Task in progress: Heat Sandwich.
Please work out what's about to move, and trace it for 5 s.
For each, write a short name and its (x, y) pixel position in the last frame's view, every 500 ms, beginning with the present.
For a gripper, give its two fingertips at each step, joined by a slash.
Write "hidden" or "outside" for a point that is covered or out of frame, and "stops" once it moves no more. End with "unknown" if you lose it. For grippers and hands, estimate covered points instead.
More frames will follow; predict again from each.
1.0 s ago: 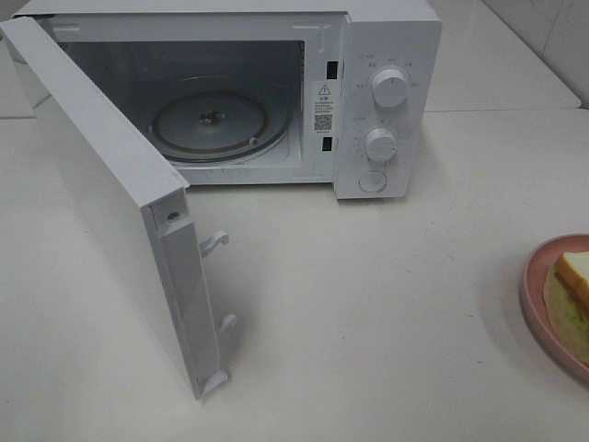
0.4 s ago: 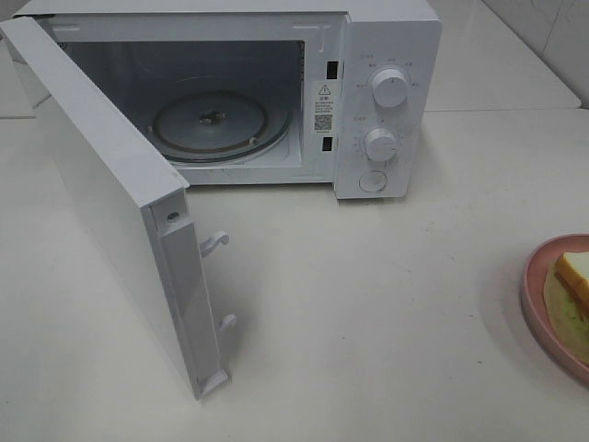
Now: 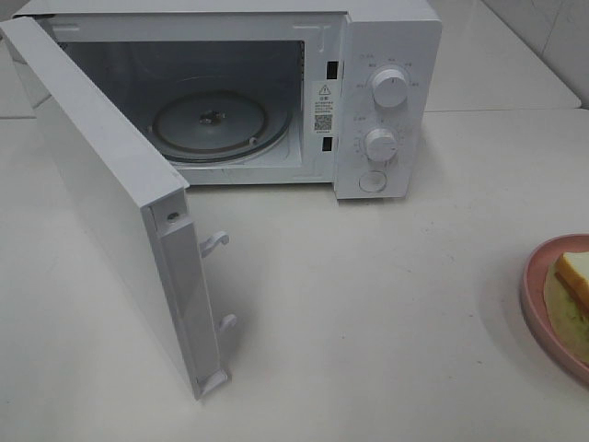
white microwave door: (109, 188) (109, 188) (109, 188) (109, 188) (109, 188) (109, 188) (135, 170) (172, 145) (188, 116) (188, 112) (189, 111)
black robot gripper: outside outside outside outside outside outside outside (168, 133)/(175, 137) (202, 111)/(210, 115) (241, 98)/(249, 101) (269, 101)/(277, 104)

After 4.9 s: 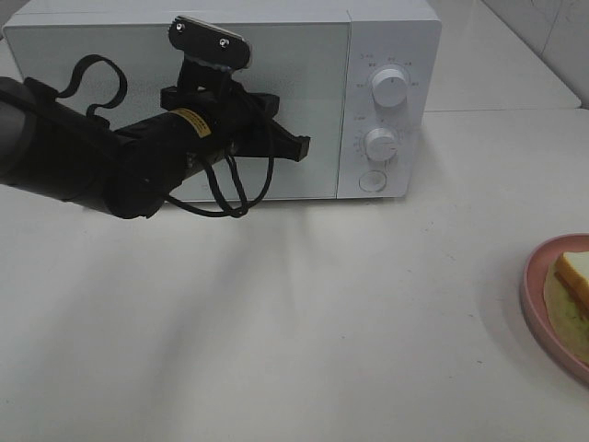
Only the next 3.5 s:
black robot gripper: (269, 99)/(277, 101) (270, 116)/(278, 120) (274, 258)/(283, 248) (153, 257)/(161, 247) (32, 256)/(39, 246) outside outside outside

